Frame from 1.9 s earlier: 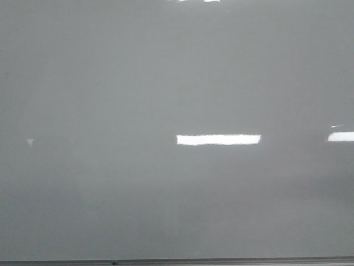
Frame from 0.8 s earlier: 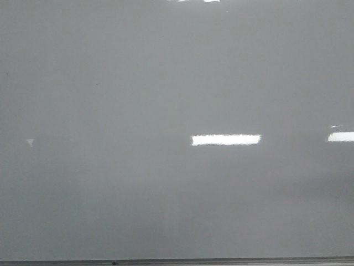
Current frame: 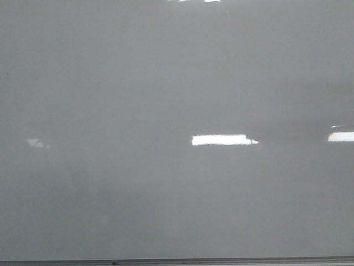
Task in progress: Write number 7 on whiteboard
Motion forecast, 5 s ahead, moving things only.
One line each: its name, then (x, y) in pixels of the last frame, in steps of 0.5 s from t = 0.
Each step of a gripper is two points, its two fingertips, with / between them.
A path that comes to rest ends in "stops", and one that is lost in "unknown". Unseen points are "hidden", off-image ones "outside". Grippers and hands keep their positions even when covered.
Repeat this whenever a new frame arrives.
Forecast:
black whiteboard marker with taped red piece: hidden hidden hidden hidden hidden hidden hidden (59, 3) (102, 22) (107, 26) (106, 30)
robot's left gripper: outside outside outside outside outside outside outside (50, 25)/(60, 28) (171, 23)/(182, 37) (181, 26)/(192, 41) (178, 32)/(190, 47)

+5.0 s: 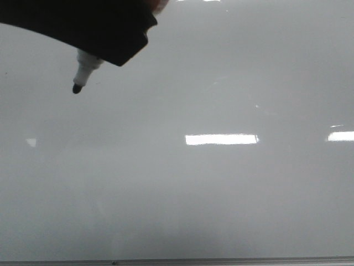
black whiteboard marker with taped red piece: (106, 30) (109, 27) (170, 40) (178, 54) (131, 69) (124, 82) (118, 95) (76, 73) (7, 87) (9, 79) hidden
robot's left gripper: (178, 31)/(190, 47) (145, 31)/(159, 47) outside outside outside outside outside outside (22, 149)/(34, 197) (25, 160)/(29, 177) (20, 197)/(24, 212)
robot's right gripper: outside outside (217, 58)/(229, 55) (172, 38)/(186, 37) (132, 60)/(144, 59) (191, 71)/(203, 70) (136, 129)/(149, 124) (67, 52)/(82, 48) outside/(3, 52) outside outside

